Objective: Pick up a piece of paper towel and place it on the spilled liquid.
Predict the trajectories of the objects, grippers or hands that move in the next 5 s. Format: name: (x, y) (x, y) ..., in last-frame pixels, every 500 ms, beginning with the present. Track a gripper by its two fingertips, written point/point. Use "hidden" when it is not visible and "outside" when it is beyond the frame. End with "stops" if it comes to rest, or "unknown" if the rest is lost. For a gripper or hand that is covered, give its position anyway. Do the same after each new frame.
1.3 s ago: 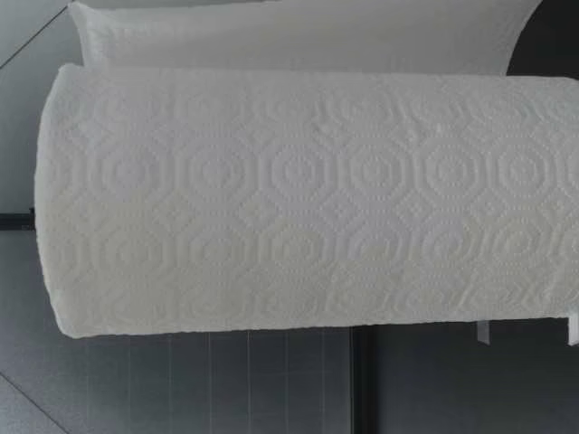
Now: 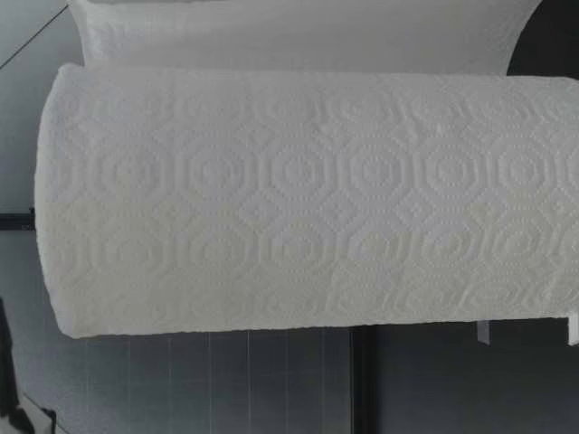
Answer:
white paper towel sheet: (299, 42) (299, 41) (299, 41) (299, 39) (299, 34) (300, 29) (348, 23) (396, 17) (448, 9) (366, 7) (353, 23)
left gripper: (2, 298)/(0, 294) (35, 274)/(27, 274) (69, 249)/(54, 253) (69, 244)/(54, 248) (69, 242)/(54, 246) (70, 241)/(54, 244) (70, 241)/(54, 244) (70, 241)/(54, 244) (70, 241)/(54, 244) (71, 239)/(55, 242) (43, 237)/(29, 239)

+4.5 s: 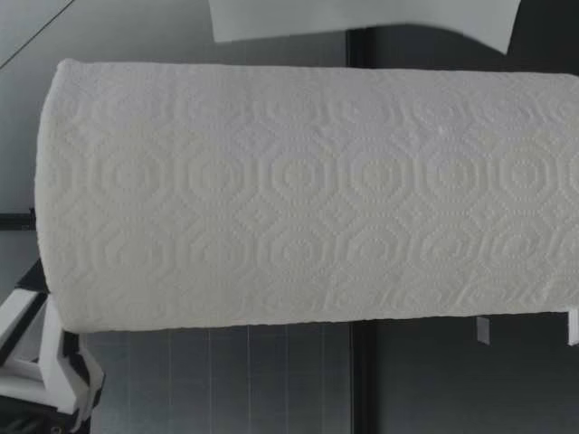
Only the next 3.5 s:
white paper towel sheet: (366, 7) (353, 23) (371, 31) (390, 39) (402, 44) (412, 49) (417, 52) (418, 52)
left gripper: (71, 239)/(55, 242) (43, 237)/(29, 239) outside outside outside outside outside outside
right gripper: outside outside outside (225, 49)/(349, 42) (215, 47)/(337, 42) (202, 46)/(322, 43) (70, 18)/(258, 52) (22, 12)/(200, 11)

